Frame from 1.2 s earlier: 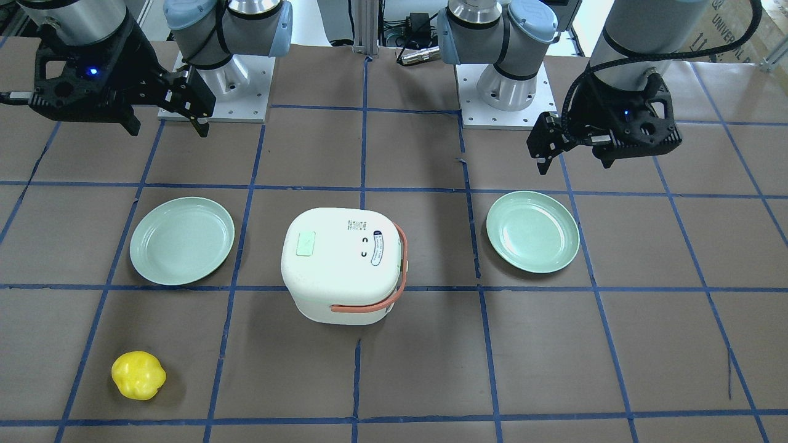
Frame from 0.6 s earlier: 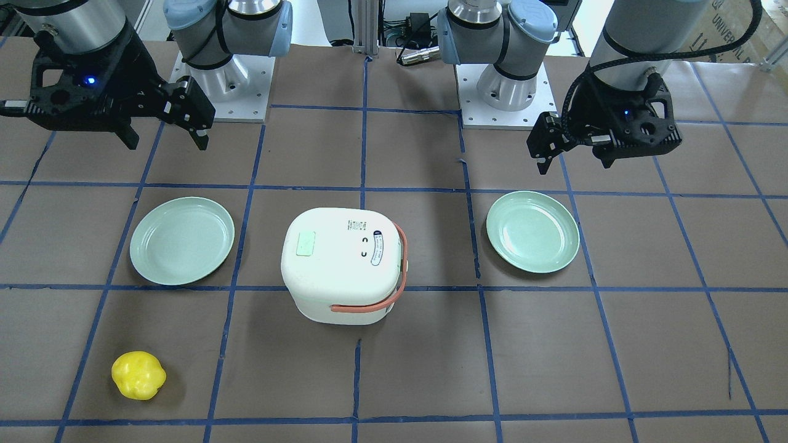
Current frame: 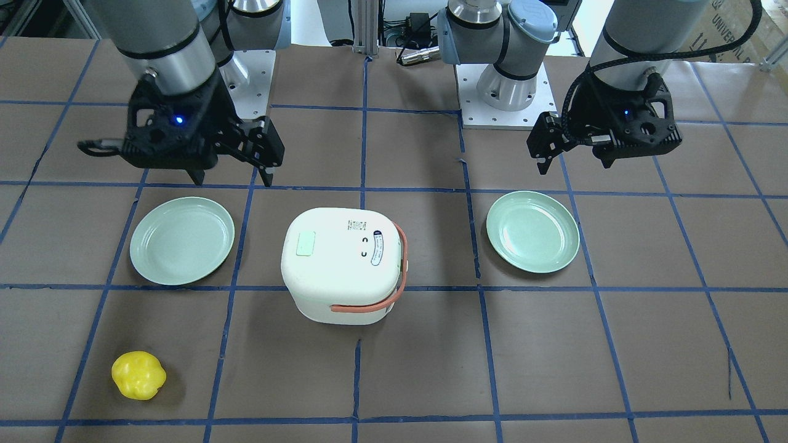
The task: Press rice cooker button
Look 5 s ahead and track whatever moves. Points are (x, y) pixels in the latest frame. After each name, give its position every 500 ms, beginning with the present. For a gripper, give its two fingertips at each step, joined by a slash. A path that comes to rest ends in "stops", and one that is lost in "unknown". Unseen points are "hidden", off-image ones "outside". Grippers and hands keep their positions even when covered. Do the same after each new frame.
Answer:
white rice cooker lid: (342, 255) (342, 255) (342, 255) (342, 255) (342, 255) (342, 255) (342, 255) (342, 255) (342, 255) (350, 251) (366, 242)
robot's right gripper: (263, 180)/(201, 178) (302, 222)/(273, 221) (305, 232)/(305, 232) (306, 236)/(306, 236) (304, 240)/(303, 240) (305, 249)/(305, 249) (306, 253)/(305, 253) (306, 253)/(306, 253) (307, 253)/(306, 253) (306, 251)/(305, 251) (303, 236)/(300, 236)

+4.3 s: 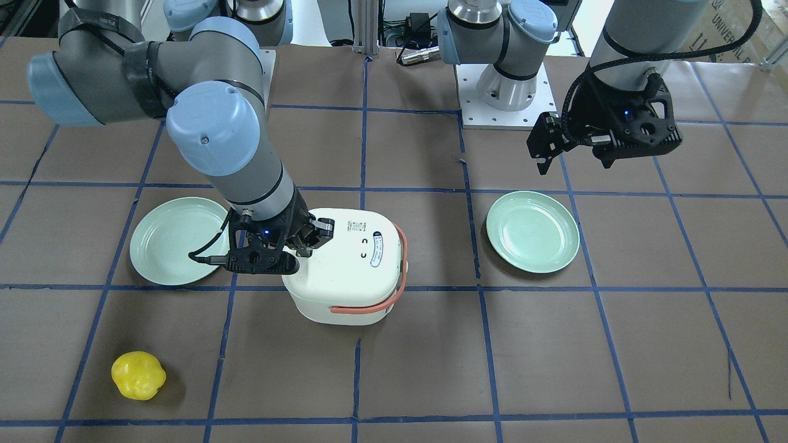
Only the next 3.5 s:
white rice cooker lid: (342, 255) (359, 246) (376, 237) (392, 228) stops
robot's right gripper: (307, 252)/(306, 252) (304, 246)/(303, 246) (289, 218)/(283, 218) (223, 190)/(178, 188) (170, 147)/(100, 145) (184, 134)/(118, 133) (198, 135)/(134, 136) (197, 140)/(134, 142)

